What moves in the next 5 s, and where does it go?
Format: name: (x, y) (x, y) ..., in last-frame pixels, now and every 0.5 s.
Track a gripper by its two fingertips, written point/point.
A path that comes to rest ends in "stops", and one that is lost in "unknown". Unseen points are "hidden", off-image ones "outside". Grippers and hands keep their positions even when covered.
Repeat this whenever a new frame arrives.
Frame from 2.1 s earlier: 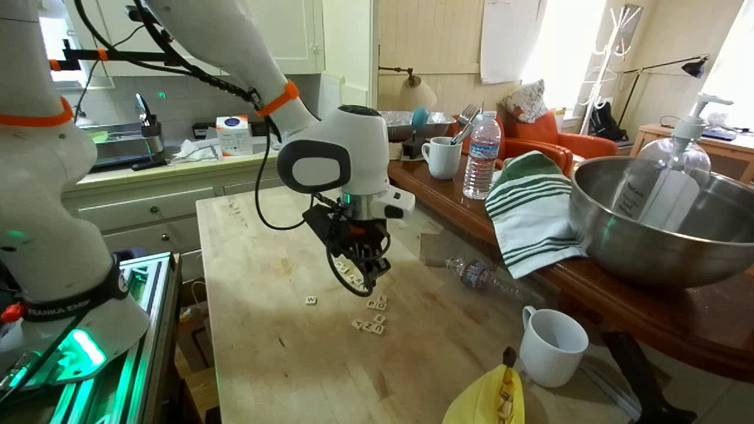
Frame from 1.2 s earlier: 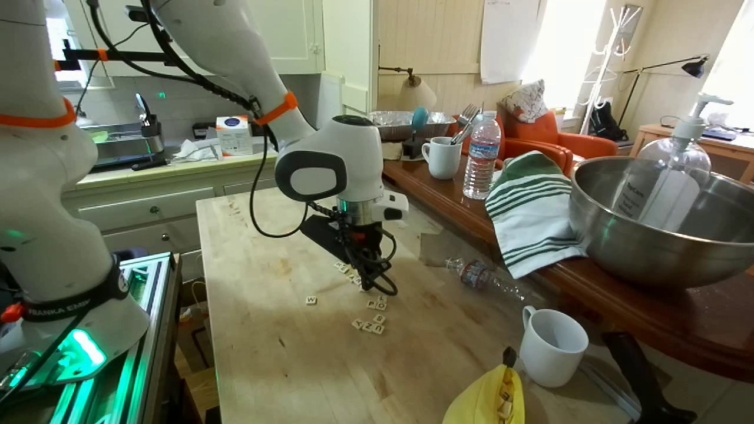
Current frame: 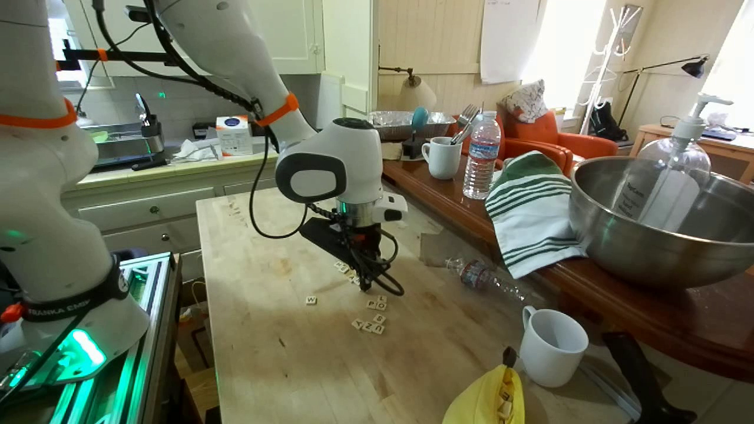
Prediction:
gripper: (366, 289)/(366, 288) (366, 287)/(366, 287) (366, 287)/(365, 287) (365, 287)/(365, 287) (364, 285)/(364, 285) (363, 285)/(363, 285) (361, 282)/(361, 281) (353, 275)/(353, 275) (346, 276)/(346, 276) stops

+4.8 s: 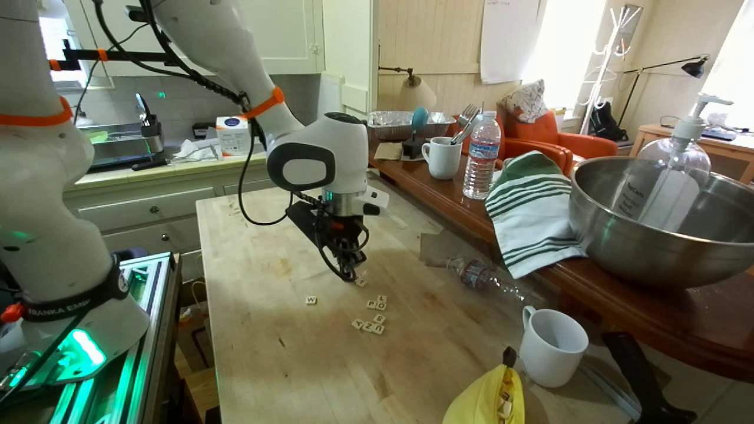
gripper: (346, 278)/(346, 277) (346, 277)/(346, 276) (346, 275)/(346, 275) (346, 274)/(346, 274) (346, 273)/(346, 273) (349, 266)/(349, 266) (355, 270)/(355, 270) (363, 277)/(363, 277) stops

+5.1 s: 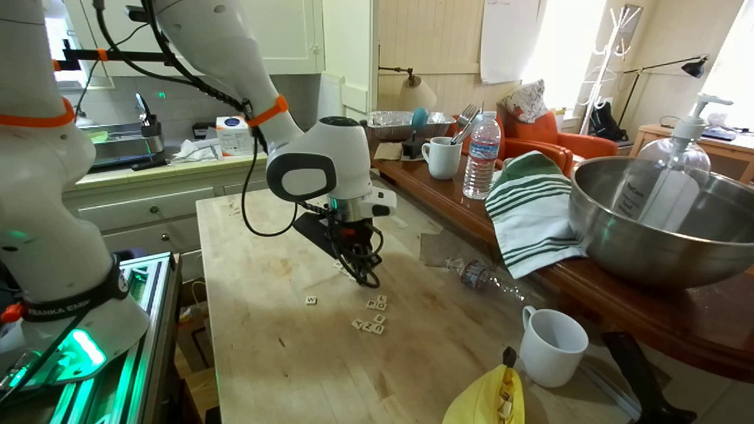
gripper: (362, 282)/(362, 282) (362, 281)/(362, 281) (362, 273)/(362, 273) (349, 263)/(349, 263) (343, 260)/(343, 260) stops

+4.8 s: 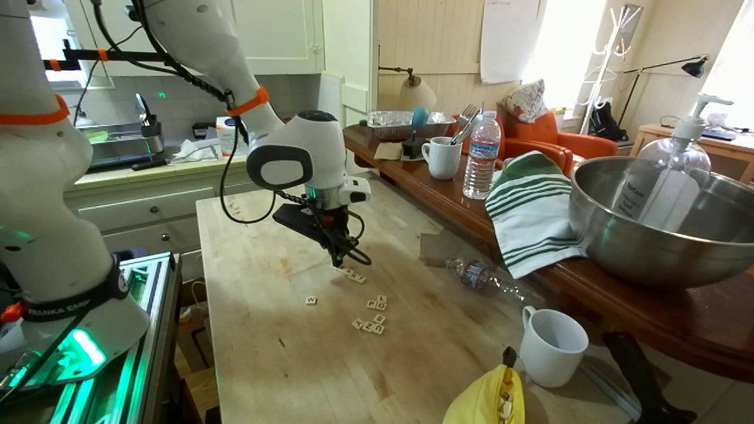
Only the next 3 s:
gripper: (339, 264)/(338, 264) (339, 264)/(339, 264) (342, 259)/(341, 259) (343, 254)/(343, 254) (349, 258)/(340, 254) (355, 258)/(329, 248) (353, 255)/(323, 244)

